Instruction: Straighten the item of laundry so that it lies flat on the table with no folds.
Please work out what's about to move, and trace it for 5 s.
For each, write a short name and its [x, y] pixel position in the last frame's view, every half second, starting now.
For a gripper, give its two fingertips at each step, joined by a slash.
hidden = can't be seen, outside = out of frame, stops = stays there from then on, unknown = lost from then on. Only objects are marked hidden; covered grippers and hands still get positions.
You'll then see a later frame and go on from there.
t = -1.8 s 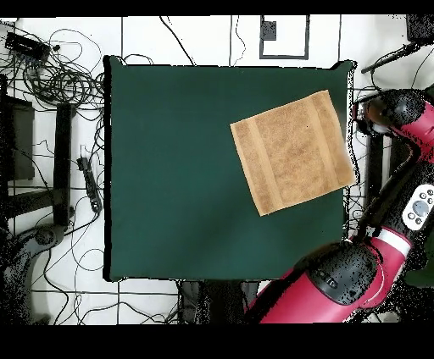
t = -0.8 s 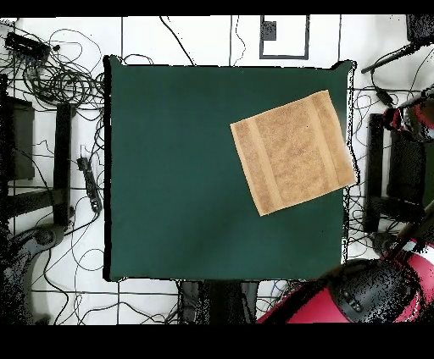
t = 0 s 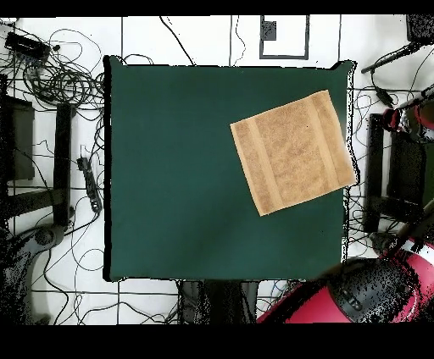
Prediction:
gripper: [390, 125]/[405, 127] [369, 127]/[383, 128] [352, 119]/[366, 119] [335, 112]/[349, 111] [331, 110]/[344, 110] [327, 108]/[340, 109] [314, 107]/[327, 108] [306, 107]/[319, 107] [300, 102]/[313, 102] [296, 102]/[309, 103] [297, 99]/[310, 100]

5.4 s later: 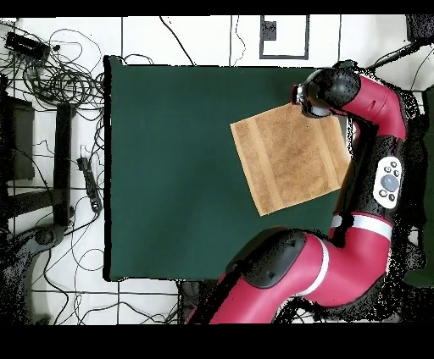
gripper: [298, 97]/[311, 98] [293, 104]/[306, 105] [293, 114]/[305, 114] [302, 127]/[315, 128] [309, 134]/[321, 136] [309, 143]/[321, 145] [307, 151]/[319, 152] [298, 159]/[310, 160] [291, 165]/[303, 166] stops

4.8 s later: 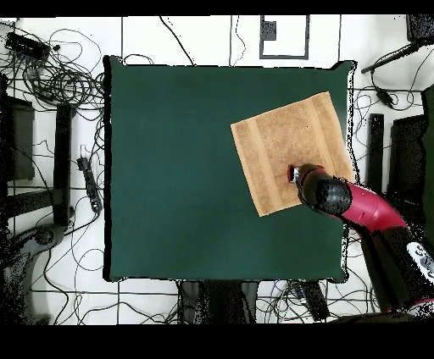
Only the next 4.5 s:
tan towel: [294, 154] [294, 154] [292, 155] [289, 156] [289, 156] [289, 156] [285, 156] [281, 156] [277, 158] [273, 161]
gripper: [292, 166]/[305, 166] [292, 166]/[304, 166] [289, 166]/[301, 167] [284, 167]/[297, 167] [284, 167]/[297, 167] [284, 167]/[296, 168] [281, 167]/[293, 169] [276, 168]/[288, 170] [271, 169]/[283, 171] [266, 173]/[279, 176]

